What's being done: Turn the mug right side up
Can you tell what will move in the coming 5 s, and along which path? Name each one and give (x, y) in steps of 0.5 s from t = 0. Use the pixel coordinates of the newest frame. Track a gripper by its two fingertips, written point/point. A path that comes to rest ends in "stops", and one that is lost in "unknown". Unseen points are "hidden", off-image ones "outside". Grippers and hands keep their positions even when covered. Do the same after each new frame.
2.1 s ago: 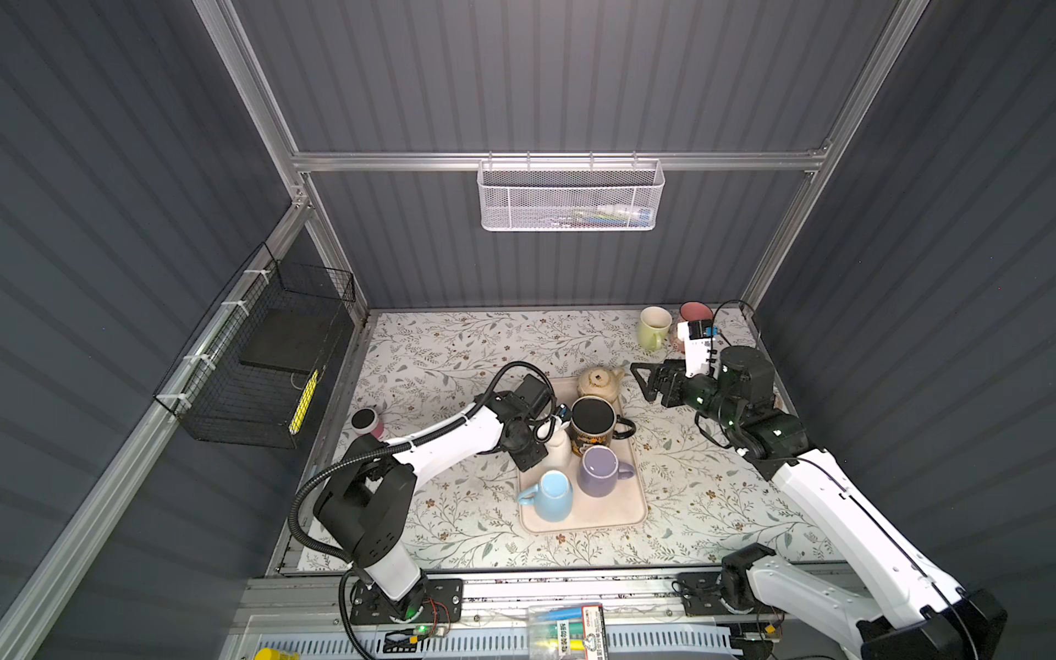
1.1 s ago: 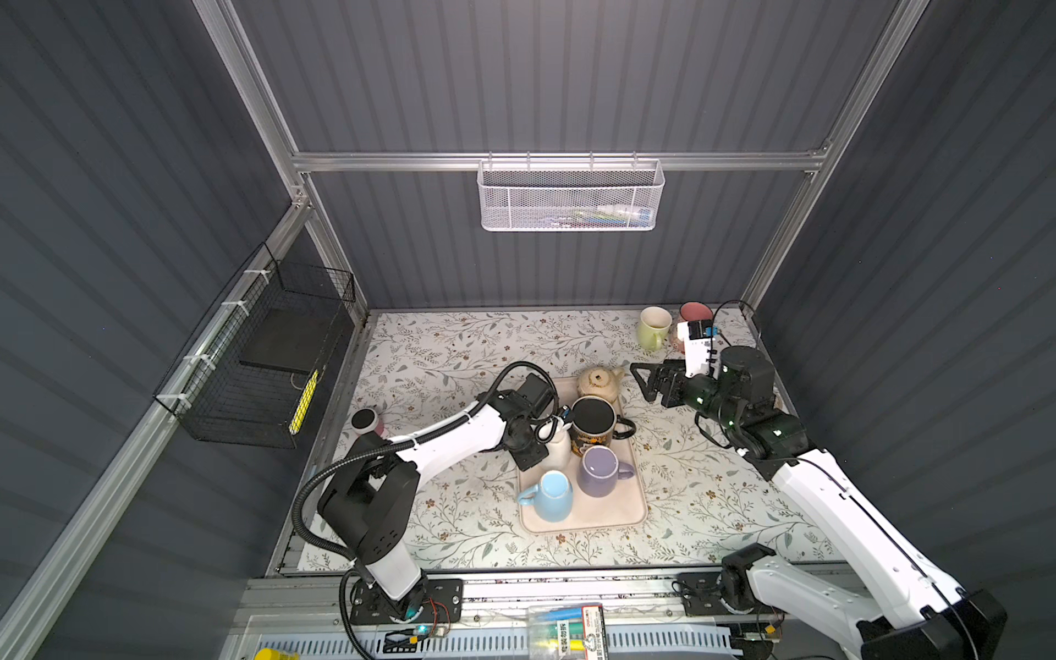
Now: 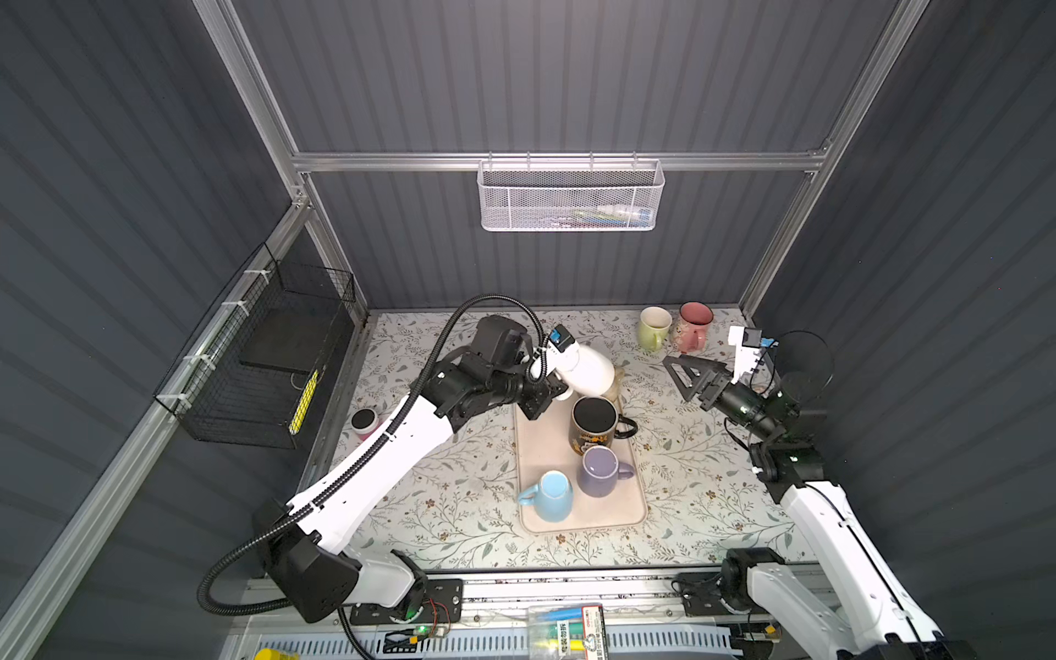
white mug: (587, 371) (613, 319) (624, 290) (626, 280) (627, 276) (627, 279) (629, 280) (627, 282) (625, 285) (625, 290) (634, 298)
robot's left gripper: (561, 383)/(565, 388) (597, 336)/(600, 339) (618, 314)/(620, 316) (623, 304)/(625, 306) (626, 302)/(627, 303) (626, 305)/(627, 306) (628, 306)/(629, 308) (626, 304)/(632, 311) (609, 323)/(623, 335) (557, 336)/(588, 351) (509, 375)/(548, 388)
robot's right gripper: (665, 359)/(679, 357) (670, 367)/(670, 358) (656, 347)/(649, 338) (641, 332)/(636, 323) (641, 318)/(637, 310) (635, 311)/(633, 305) (631, 309)/(630, 307) (629, 309)/(628, 308) (630, 311)/(630, 310) (630, 315)/(632, 315) (638, 317)/(642, 318)

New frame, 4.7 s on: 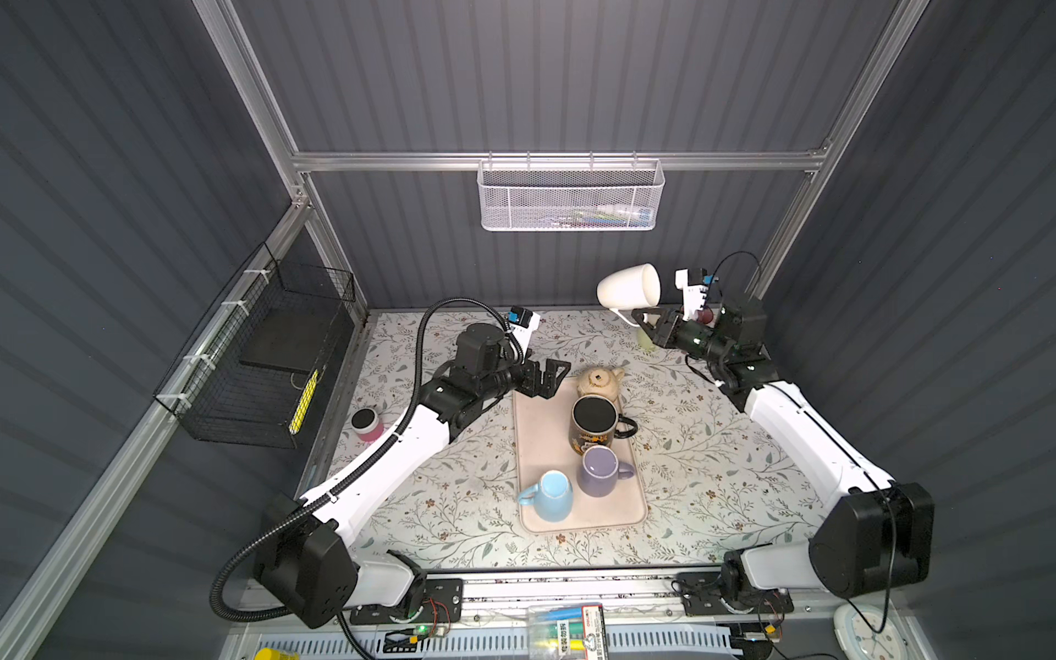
white mug: (629, 290) (637, 304) (629, 302) (622, 309) (619, 319) stops
robot's left gripper: (532, 352)/(568, 366) (487, 383)/(529, 395) (471, 389)/(515, 399) (473, 397)/(515, 410) (475, 402)/(516, 416) (478, 404)/(518, 419) (478, 407)/(518, 423) (486, 407)/(522, 427) (502, 420)/(528, 449) (510, 448)/(525, 483) (521, 472)/(528, 501)
robot's right gripper: (633, 312)/(636, 313) (639, 322)/(643, 323) (630, 316)/(636, 316) (624, 318)/(629, 318) (619, 335)/(624, 334) (620, 334)/(625, 334) (616, 336)/(626, 335) (611, 330)/(635, 328) (617, 326)/(647, 324) (632, 357)/(661, 355) (642, 360)/(671, 357)

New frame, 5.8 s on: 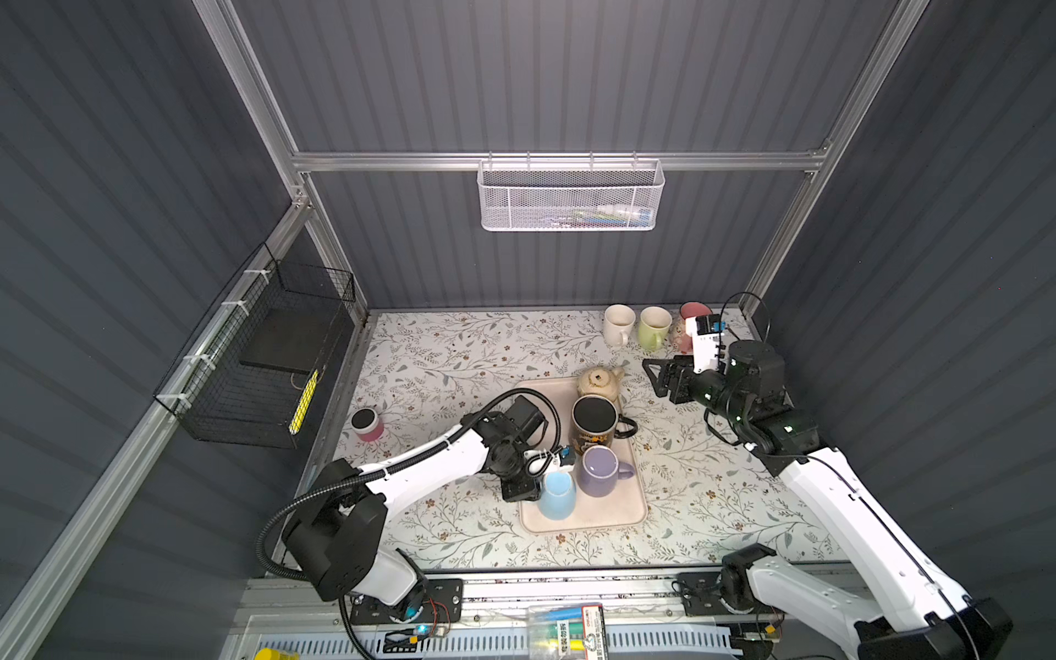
light blue mug: (554, 493) (559, 484) (563, 475) (573, 447) (587, 403) (597, 347) (595, 314) (593, 310) stops
robot's left gripper: (534, 482)/(536, 500) (537, 491)/(538, 497) (541, 476)/(542, 482) (547, 461)/(549, 468) (561, 410)/(563, 416) (589, 362)/(592, 366) (594, 337)/(596, 340) (592, 333)/(594, 336) (594, 331)/(596, 333) stops
robot's right gripper: (644, 362)/(673, 358) (646, 363)/(675, 360) (646, 364)/(676, 360) (640, 365)/(667, 360) (659, 368)/(675, 371) (654, 376)/(659, 374) (641, 362)/(635, 357) (622, 347)/(616, 340) (611, 335)/(607, 330) stops

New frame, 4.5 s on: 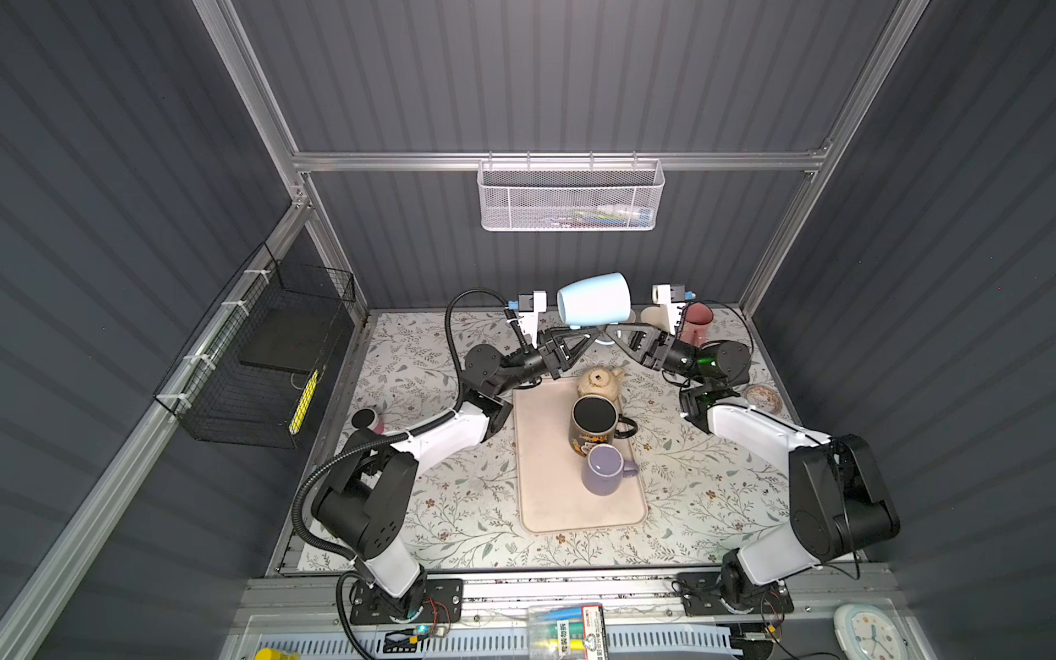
light blue mug: (594, 302) (592, 304) (594, 305) (596, 297) (587, 301) (578, 305) (571, 309) (574, 315) (578, 321) stops
robot's left gripper: (597, 329)/(598, 331) (597, 326)/(603, 336) (585, 338)/(602, 353) (540, 366)/(574, 379) (511, 393)/(550, 404) (499, 403)/(539, 416) (496, 415)/(535, 428) (496, 417)/(535, 430) stops
robot's right gripper: (605, 330)/(604, 328) (605, 330)/(603, 329) (608, 331)/(607, 330) (608, 318)/(610, 318) (596, 316)/(600, 315) (582, 319)/(587, 318) (574, 319)/(579, 318) (577, 324)/(582, 323) (580, 331)/(584, 330) (575, 330)/(590, 327) (570, 323)/(597, 318)

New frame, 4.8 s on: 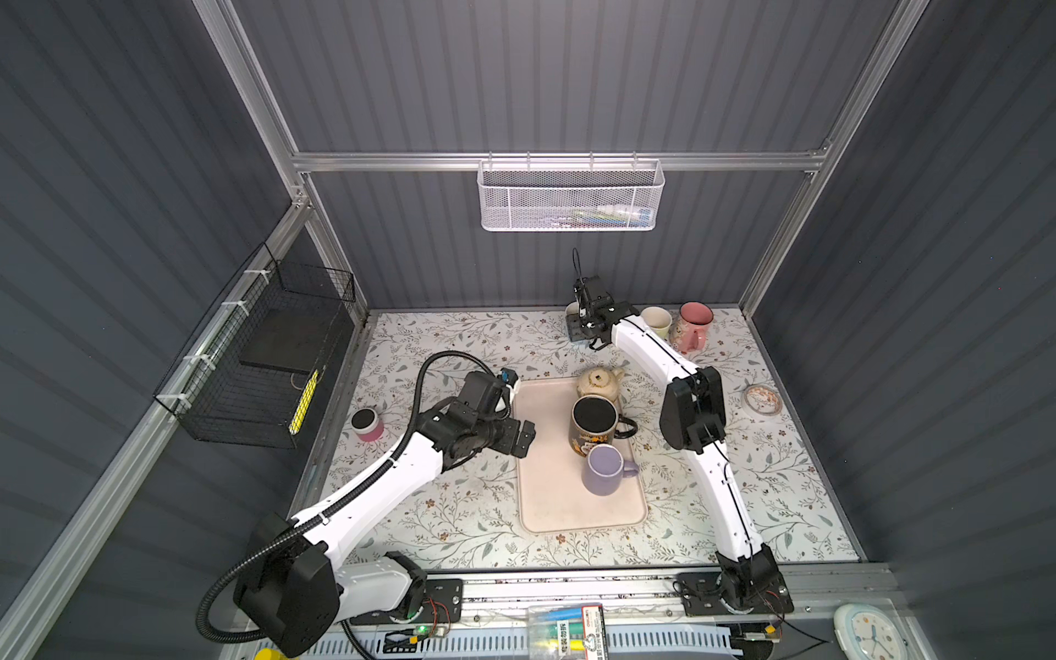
robot's left gripper: (495, 421)/(534, 436) (502, 428)/(538, 444) (516, 439)/(547, 454) (506, 430)/(545, 448) (499, 432)/(538, 453) (497, 435)/(536, 457) stops
robot's right gripper: (570, 328)/(593, 324) (578, 305)/(608, 299) (620, 351)/(644, 344) (623, 433)/(646, 412) (633, 436)/(648, 409) (627, 440)/(632, 414) (620, 435)/(621, 413) (617, 438)/(616, 424) (612, 435)/(611, 429) (605, 436)/(605, 429) (601, 422)/(603, 416)

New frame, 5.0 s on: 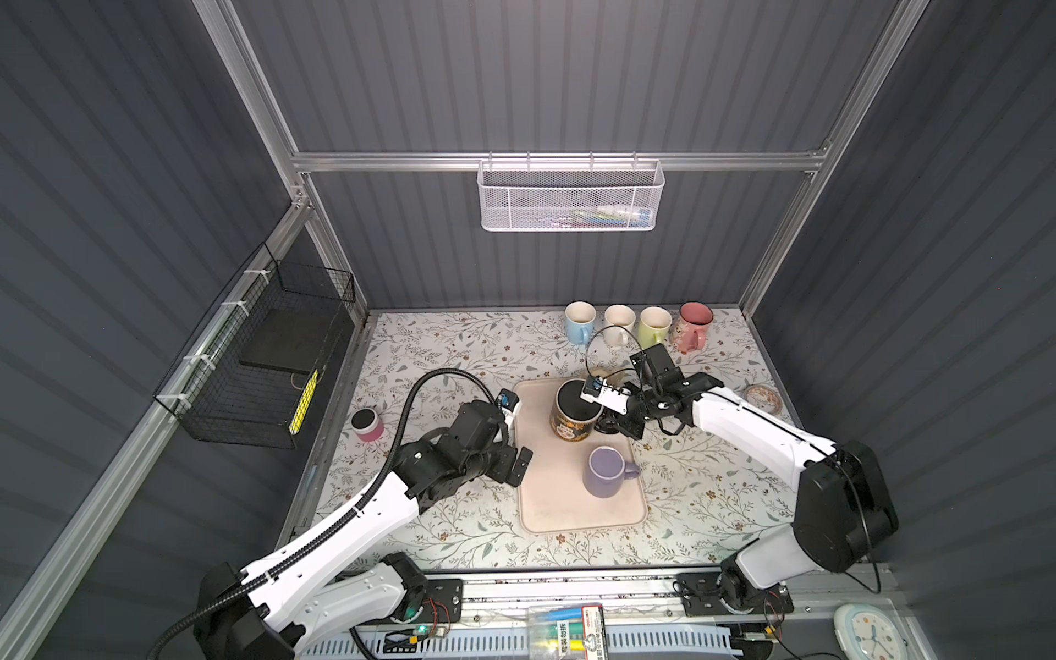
black skull-patterned mug: (578, 411) (576, 381) (578, 350) (578, 332) (574, 331) (571, 330) (568, 329) (570, 331) (558, 345) (541, 361) (533, 359)
robot's left gripper: (490, 434)/(530, 456) (494, 417)/(536, 436) (520, 397)/(553, 413) (556, 388)/(574, 407) (567, 362)/(576, 382) (573, 359)/(577, 373) (574, 365)/(576, 370) (572, 367)/(574, 371) (556, 373)/(560, 377) (525, 390)/(532, 392) (517, 386)/(524, 388)
robot's right gripper: (601, 422)/(603, 416) (597, 401)/(600, 395) (594, 378)/(597, 373) (592, 362)/(594, 357) (590, 363)/(591, 358) (586, 361)/(587, 356) (585, 359)/(585, 354) (585, 360)/(587, 342) (596, 355)/(600, 333) (610, 357)/(619, 336) (614, 364)/(623, 344)

